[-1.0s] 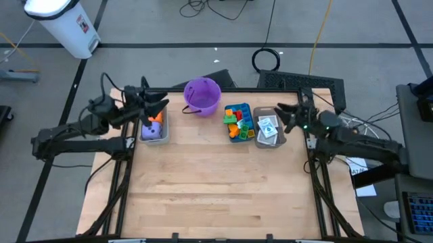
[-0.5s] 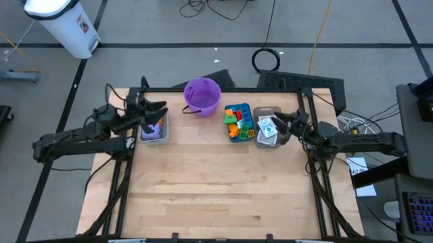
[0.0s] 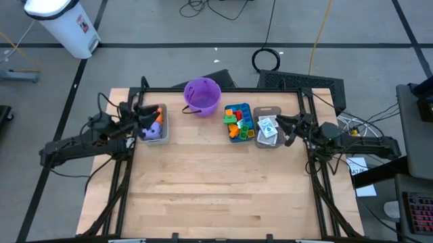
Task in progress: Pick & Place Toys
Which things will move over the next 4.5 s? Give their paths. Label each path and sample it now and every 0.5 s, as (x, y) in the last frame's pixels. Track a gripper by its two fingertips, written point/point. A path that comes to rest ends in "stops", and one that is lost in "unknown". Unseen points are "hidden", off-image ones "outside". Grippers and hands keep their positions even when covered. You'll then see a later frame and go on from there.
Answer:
robot's left gripper: (160, 107)/(161, 112) (169, 119)/(169, 122) (171, 124)/(171, 124) stops
robot's right gripper: (275, 118)/(277, 116) (275, 119)/(275, 119) (274, 123)/(274, 123) (269, 131)/(269, 131) stops

